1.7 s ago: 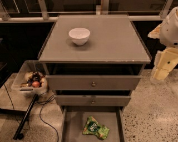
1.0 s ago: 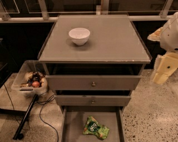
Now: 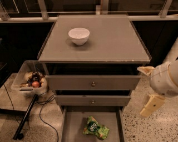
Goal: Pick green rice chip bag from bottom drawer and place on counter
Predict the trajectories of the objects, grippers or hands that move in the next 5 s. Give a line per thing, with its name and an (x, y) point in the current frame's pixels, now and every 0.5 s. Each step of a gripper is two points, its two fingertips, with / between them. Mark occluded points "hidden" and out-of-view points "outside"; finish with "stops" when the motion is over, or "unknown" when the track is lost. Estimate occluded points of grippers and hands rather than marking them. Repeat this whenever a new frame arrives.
robot gripper: (137, 69)/(141, 116) (134, 74)/(135, 119) (132, 77)/(131, 121) (130, 80)/(128, 123) (126, 86)/(123, 126) (123, 93)/(118, 129) (121, 98)/(115, 131) (118, 103)/(113, 133) (115, 105)/(110, 136) (113, 111)/(109, 139) (112, 117)/(107, 141)

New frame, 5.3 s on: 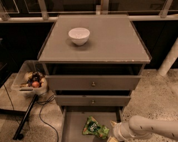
robot gripper: (110, 121)/(106, 141) (110, 122)/(105, 141) (110, 122)/(104, 141) (109, 122)/(102, 141) (107, 123)/(100, 141) (106, 121)/(96, 141) (105, 119)/(94, 141) (103, 121)/(93, 141) (102, 122)/(93, 141) (101, 123)/(92, 141) (97, 126)/(93, 136)

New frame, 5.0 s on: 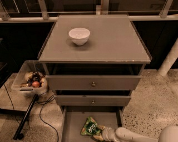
green rice chip bag: (94, 130) (94, 130) (93, 131) (94, 130) (98, 125) (103, 121) (107, 115) (111, 107) (114, 105) (116, 106) (119, 107)
robot gripper: (97, 126)/(93, 136) (97, 128)/(94, 134) (96, 129)/(94, 133) (97, 127)/(95, 132) (102, 124)/(100, 128) (107, 119)/(105, 124) (110, 113)/(108, 118) (115, 105)/(113, 111) (118, 103)/(116, 109) (121, 104)/(119, 111) (123, 106)/(122, 112)

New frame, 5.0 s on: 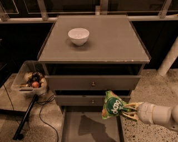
green rice chip bag: (119, 107) (122, 95) (122, 74) (121, 57) (118, 51) (111, 40) (109, 34) (114, 32) (116, 33) (117, 33) (116, 34)
robot gripper: (123, 106)/(122, 112) (127, 94)/(125, 101) (129, 72)/(127, 79) (128, 55)/(127, 62) (124, 48)/(122, 56) (116, 37)/(114, 44) (114, 31)/(112, 37) (119, 29)/(116, 35) (121, 29)/(118, 35) (122, 29)/(119, 35) (121, 30)/(118, 36)

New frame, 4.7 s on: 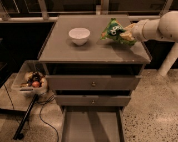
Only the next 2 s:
green rice chip bag: (118, 33) (116, 35) (113, 37) (112, 38) (112, 38)
robot gripper: (123, 29)/(120, 35) (120, 31)/(118, 36) (118, 32)/(115, 38) (116, 34)/(114, 39) (116, 34)/(114, 39)

